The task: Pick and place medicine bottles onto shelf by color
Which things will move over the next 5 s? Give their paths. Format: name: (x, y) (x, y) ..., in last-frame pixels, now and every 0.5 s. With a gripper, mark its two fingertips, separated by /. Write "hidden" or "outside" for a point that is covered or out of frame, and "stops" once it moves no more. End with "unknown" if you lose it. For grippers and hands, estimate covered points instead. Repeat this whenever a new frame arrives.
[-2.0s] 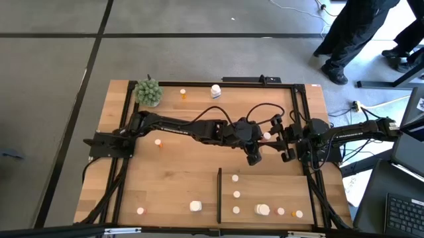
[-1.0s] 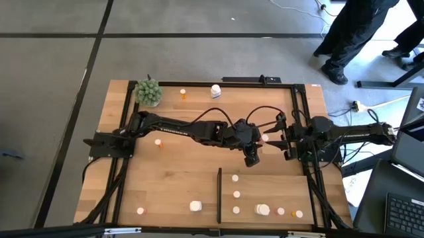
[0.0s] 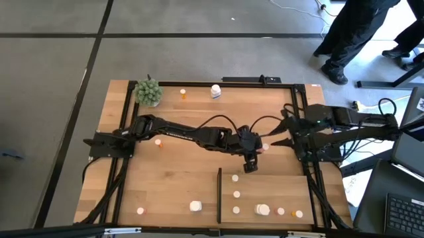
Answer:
pink medicine bottle with white cap: (262, 149) (262, 151) (261, 151) (261, 151) (261, 151) (261, 151) (262, 148) (271, 152) (280, 171) (280, 187) (278, 195)
robot's left gripper: (261, 149)/(261, 153) (260, 151)/(261, 154) (260, 151)/(261, 154) (260, 151)/(260, 155) (259, 150)/(261, 154) (260, 147)/(261, 154) (258, 147)/(259, 154) (249, 141)/(251, 148) (242, 132)/(244, 139) (239, 132)/(241, 140) (239, 134)/(241, 141)
robot's right gripper: (271, 144)/(268, 136) (268, 154)/(265, 145) (265, 155)/(261, 147) (262, 154)/(260, 149) (261, 154)/(259, 149) (262, 154)/(259, 149) (264, 149)/(263, 144) (273, 154)/(271, 149) (284, 175)/(281, 169) (282, 193)/(279, 188) (278, 199)/(275, 193)

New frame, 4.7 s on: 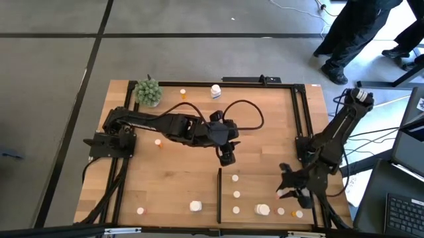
pink medicine bottle with white cap: (278, 194) (278, 195) (278, 196) (282, 196) (286, 194) (288, 193) (287, 192) (287, 193) (287, 193) hidden hidden
robot's right gripper: (280, 198)/(277, 192) (276, 200)/(274, 194) (278, 201)/(275, 195) (279, 202)/(275, 193) (279, 202)/(275, 193) (293, 197)/(287, 189) (294, 193)/(288, 186) (293, 192)/(287, 185) (291, 191)/(287, 186) (291, 188)/(288, 183) (296, 179)/(294, 174)

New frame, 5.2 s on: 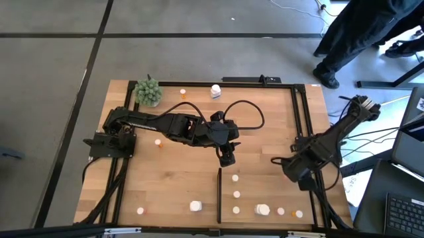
robot's left gripper: (239, 135)/(241, 142) (239, 139)/(241, 146) (236, 139)/(237, 147) (236, 139)/(237, 147) (236, 139)/(237, 147) (236, 139)/(237, 147) (235, 137)/(237, 144) (250, 135)/(251, 142) (260, 140)/(260, 147) stops
robot's right gripper: (298, 175)/(297, 170) (298, 174)/(298, 168) (294, 178)/(294, 173) (294, 180)/(293, 174) (292, 181)/(292, 173) (289, 175)/(289, 167) (287, 162)/(289, 154) (289, 158)/(288, 149) (292, 158)/(290, 150) (290, 173)/(288, 166) (288, 179)/(286, 172)

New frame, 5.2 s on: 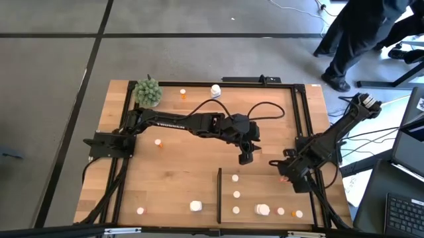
pink medicine bottle with white cap: (288, 178) hidden hidden hidden hidden hidden hidden hidden (257, 145) stops
robot's right gripper: (288, 181)/(286, 174) (288, 181)/(286, 174) (287, 182)/(285, 175) (287, 181)/(286, 177) (284, 179)/(283, 175) (281, 171)/(281, 167) (273, 156)/(273, 152) (259, 150)/(259, 146) (257, 147)/(257, 143) stops

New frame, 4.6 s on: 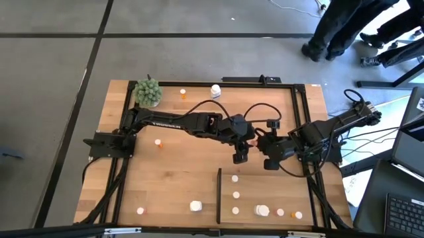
pink medicine bottle with white cap: (255, 143) (255, 143) (254, 143) (253, 143) (252, 139) (250, 134) (252, 128) (255, 125) (258, 126) stops
robot's left gripper: (253, 139)/(254, 146) (253, 139)/(254, 145) (253, 140)/(254, 144) (253, 141)/(254, 145) (252, 140)/(252, 144) (246, 134)/(247, 137) (249, 129)/(249, 132) (250, 123)/(250, 125) (252, 125)/(252, 128) stops
robot's right gripper: (257, 146)/(257, 142) (255, 146)/(256, 142) (255, 146)/(255, 142) (255, 148)/(255, 142) (256, 150)/(256, 139) (265, 142)/(265, 131) (264, 131)/(266, 121) (262, 137)/(263, 126) (261, 134)/(264, 123) stops

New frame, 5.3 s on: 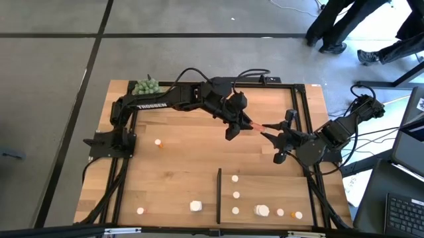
pink medicine bottle with white cap: (258, 128) (258, 128) (265, 127) (284, 145) hidden hidden hidden hidden hidden hidden hidden
robot's left gripper: (253, 123)/(253, 127) (252, 122)/(253, 128) (248, 117)/(248, 124) (244, 119)/(245, 126) (244, 126)/(244, 133) (242, 139)/(240, 147) (228, 130)/(226, 139) (225, 125)/(224, 134) stops
robot's right gripper: (261, 133)/(263, 126) (262, 133)/(263, 126) (270, 133)/(271, 126) (292, 155)/(292, 149) (294, 173)/(295, 168) (288, 182)/(289, 177) (290, 188)/(291, 182) (287, 193)/(288, 189) (281, 197)/(282, 193) stops

